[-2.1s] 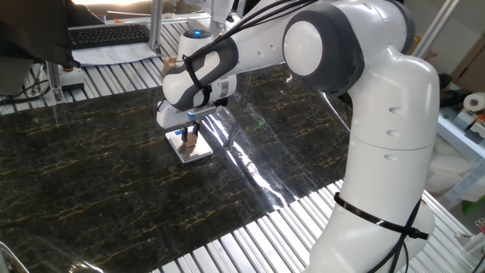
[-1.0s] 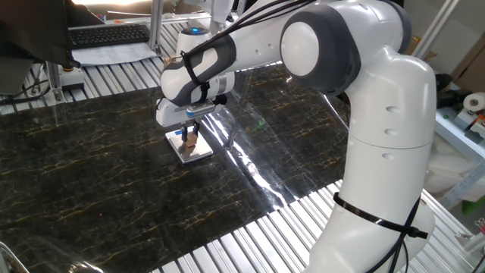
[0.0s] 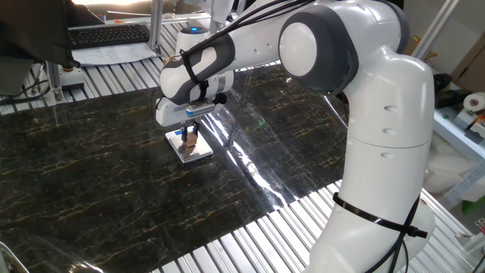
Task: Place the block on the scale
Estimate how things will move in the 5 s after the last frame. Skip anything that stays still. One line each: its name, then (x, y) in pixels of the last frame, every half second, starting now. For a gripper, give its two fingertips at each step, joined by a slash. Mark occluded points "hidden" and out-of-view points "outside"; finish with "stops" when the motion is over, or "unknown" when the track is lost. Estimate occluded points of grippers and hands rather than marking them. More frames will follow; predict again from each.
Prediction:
gripper: (193, 138)/(186, 141) (193, 139)/(186, 141) (193, 139)/(186, 141) (193, 139)/(186, 141) (193, 139)/(186, 141) (193, 139)/(186, 141) (193, 139)/(186, 141) (193, 139)/(186, 141) (193, 139)/(186, 141) (201, 136)/(177, 143) (200, 125)/(177, 132)

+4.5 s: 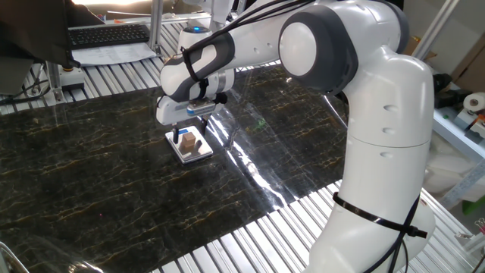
gripper: (201, 136)/(177, 143) (200, 125)/(177, 132) (202, 119)/(179, 127) (206, 114)/(184, 123) (206, 114)/(184, 123) (206, 114)/(184, 123) (199, 117)/(199, 117) (206, 115)/(206, 115) (210, 115)/(210, 115) (213, 111)/(213, 111) (214, 111)/(214, 111)

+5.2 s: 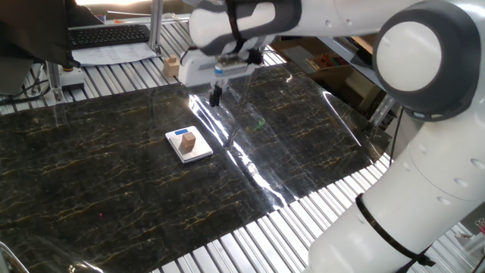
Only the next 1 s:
gripper: (214, 106)/(214, 106) (215, 93)/(215, 93) (218, 92)/(218, 92)

